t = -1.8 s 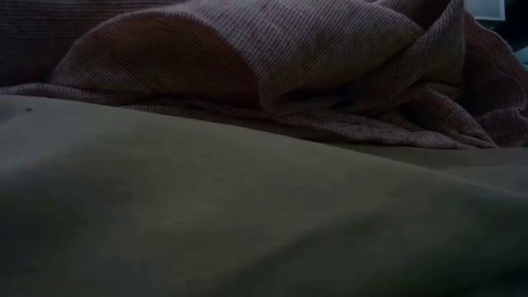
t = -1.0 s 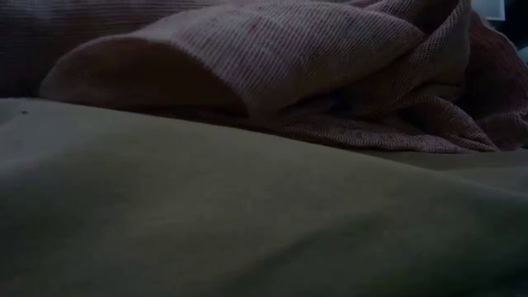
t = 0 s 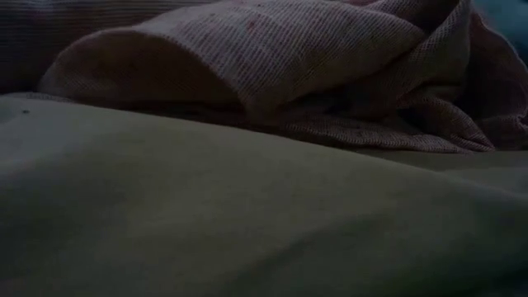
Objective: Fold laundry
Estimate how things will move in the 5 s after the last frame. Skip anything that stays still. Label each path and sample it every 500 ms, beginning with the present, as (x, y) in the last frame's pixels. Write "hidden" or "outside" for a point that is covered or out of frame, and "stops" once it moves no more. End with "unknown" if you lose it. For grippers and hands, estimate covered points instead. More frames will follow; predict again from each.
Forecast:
pink woven towel: (277, 69) (279, 71) (279, 71) (279, 71) (279, 71) (282, 78) (287, 79) (291, 80) (295, 81) stops
teal cloth: (507, 21) (470, 23) (446, 23) (446, 23) (445, 24) (429, 31) hidden hidden hidden hidden hidden

